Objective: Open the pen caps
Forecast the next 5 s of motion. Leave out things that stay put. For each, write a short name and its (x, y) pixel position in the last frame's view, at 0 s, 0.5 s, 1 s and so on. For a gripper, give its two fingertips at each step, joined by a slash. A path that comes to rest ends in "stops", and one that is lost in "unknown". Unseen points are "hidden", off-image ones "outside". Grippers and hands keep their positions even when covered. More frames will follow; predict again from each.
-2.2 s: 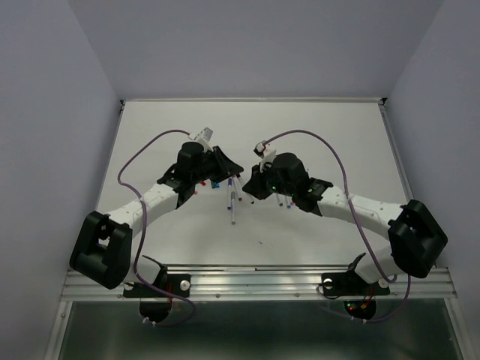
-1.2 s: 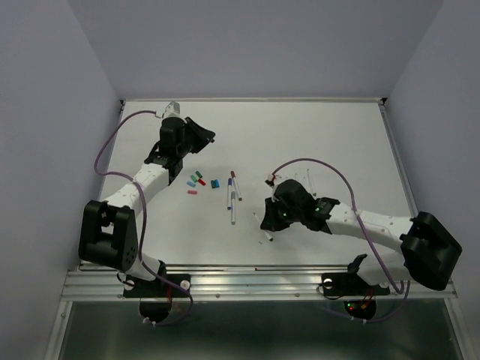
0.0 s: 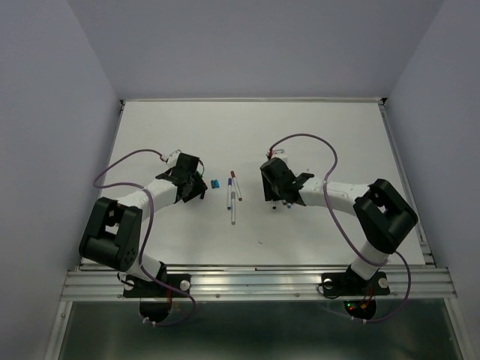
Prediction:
white pen with brown tip: (236, 186) (236, 186) (236, 186) (236, 186) (240, 185) (247, 192) (246, 186) (241, 186) (239, 184) (240, 185) hidden
robot's left gripper: (193, 194)/(203, 188) (189, 183)/(209, 172) (186, 179)/(207, 168) (185, 179)/(206, 168) (184, 179)/(205, 168) (184, 179)/(205, 168) (208, 171)/(227, 163) (226, 170)/(242, 163) (233, 167)/(237, 166) (235, 166)/(237, 165) (212, 107)/(214, 106)
robot's right gripper: (268, 193)/(278, 191) (249, 187)/(268, 181) (235, 184)/(256, 176) (232, 184)/(252, 176) (237, 186)/(242, 185) (244, 189)/(244, 189) (244, 183)/(245, 183) (238, 181)/(238, 181) (236, 180)/(237, 180) (237, 185)/(237, 184) (252, 244)/(252, 244)

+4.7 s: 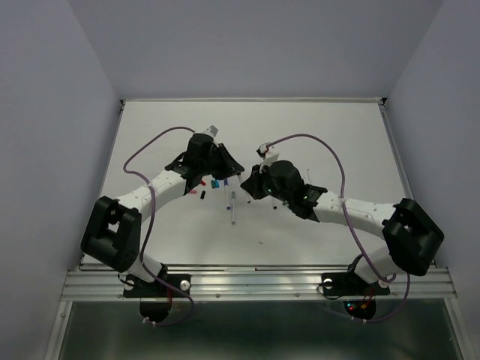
white pen with brown tip: (243, 187) hidden hidden (273, 193) (273, 193) (273, 193) (273, 193) hidden hidden hidden hidden
reddish-brown pen cap: (238, 173) hidden hidden (208, 184) (215, 189) stops
white pen with grey tip: (233, 208) (233, 208) (233, 208) (233, 208) (233, 208) (235, 207) (240, 207) (240, 197) (238, 189) stops
grey pen cap: (233, 196) (233, 196) (233, 196) hidden hidden hidden hidden (233, 178) stops
robot's left gripper: (239, 166)/(241, 165) (208, 109)/(210, 107) (202, 174)/(204, 172) (203, 187)/(207, 185) (200, 192)/(211, 185) (195, 185)/(215, 174) (193, 181)/(214, 170) (212, 172)/(231, 164) (225, 174)/(241, 168) (231, 174)/(237, 172) (233, 171)/(235, 170)
robot's right gripper: (240, 190)/(241, 189) (255, 234)/(255, 234) (248, 210)/(250, 209) (228, 207)/(242, 202) (227, 210)/(246, 202) (230, 211)/(245, 204) (239, 209)/(240, 209) (244, 203)/(245, 203) (238, 191)/(239, 191) stops

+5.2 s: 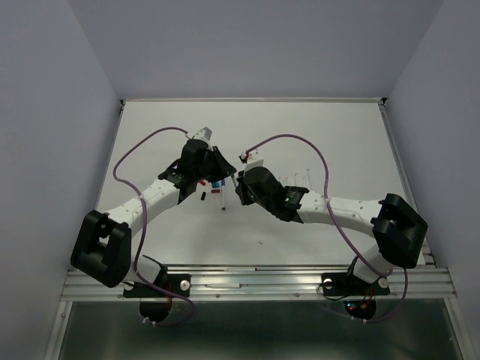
white pen with grey tip: (237, 187) (232, 169) (232, 169) hidden (249, 179) (257, 205) hidden (265, 197) (265, 197) (265, 197) hidden
grey pen cap: (233, 175) (226, 157) (226, 157) hidden (240, 163) (210, 138) hidden hidden (211, 195) stops
robot's left gripper: (232, 170)/(234, 169) (213, 134)/(215, 133) (214, 138)/(216, 136) (229, 158)/(231, 157) (242, 160)/(244, 159) (207, 134)/(209, 133) (208, 181)/(211, 179) (207, 191)/(210, 190) (208, 193)/(210, 192) (201, 192)/(216, 185) (192, 177)/(214, 167)
robot's right gripper: (236, 190)/(236, 190) (240, 223)/(240, 223) (232, 209)/(253, 198) (229, 178)/(241, 172) (243, 185)/(246, 184) (254, 208)/(257, 207) (255, 195)/(258, 194) (260, 196)/(268, 195) (249, 194)/(268, 190) (241, 195)/(262, 188) (225, 195)/(247, 186)

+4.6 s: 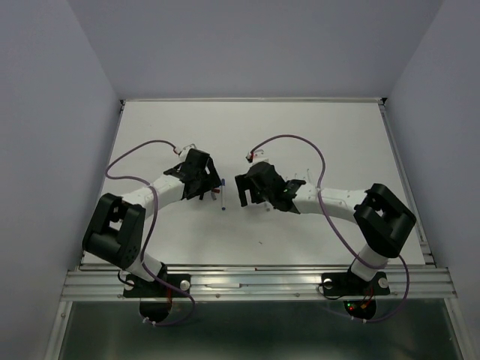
white pen with purple tip: (223, 194) (223, 194) (223, 194) (224, 193) (231, 193) (240, 197) (236, 185) (235, 182) (235, 181) (244, 192) (259, 229)
purple pen cap: (223, 182) hidden hidden hidden hidden (233, 184) (229, 174) (228, 169) (228, 168) (235, 175) hidden
robot's left gripper: (198, 192)/(218, 183) (191, 178)/(213, 168) (187, 178)/(208, 168) (183, 178)/(205, 167) (180, 177)/(201, 165) (192, 173)/(212, 163) (213, 169)/(232, 161) (223, 167)/(235, 160) (229, 164)/(231, 163) (236, 170)/(238, 168) (210, 122)/(212, 120)
robot's right gripper: (240, 195)/(261, 188) (222, 196)/(244, 187) (221, 197)/(242, 187) (223, 195)/(236, 190) (231, 194)/(231, 194) (240, 196)/(241, 196) (236, 186)/(237, 186) (234, 180)/(234, 180) (232, 179)/(233, 179) (242, 194)/(243, 193) (258, 224)/(259, 224)

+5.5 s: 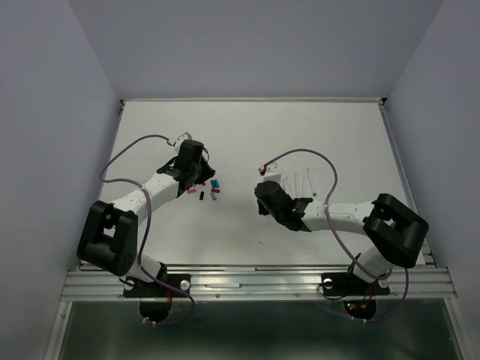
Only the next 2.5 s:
robot's left gripper: (210, 173)/(212, 172) (207, 183)/(209, 181) (207, 187)/(210, 185) (200, 189)/(214, 182) (158, 154)/(178, 137) (149, 163)/(170, 144)
robot's right gripper: (259, 199)/(260, 199) (256, 197)/(261, 196) (245, 190)/(269, 185) (253, 177)/(279, 175) (320, 161)/(342, 174) (338, 162)/(361, 178)

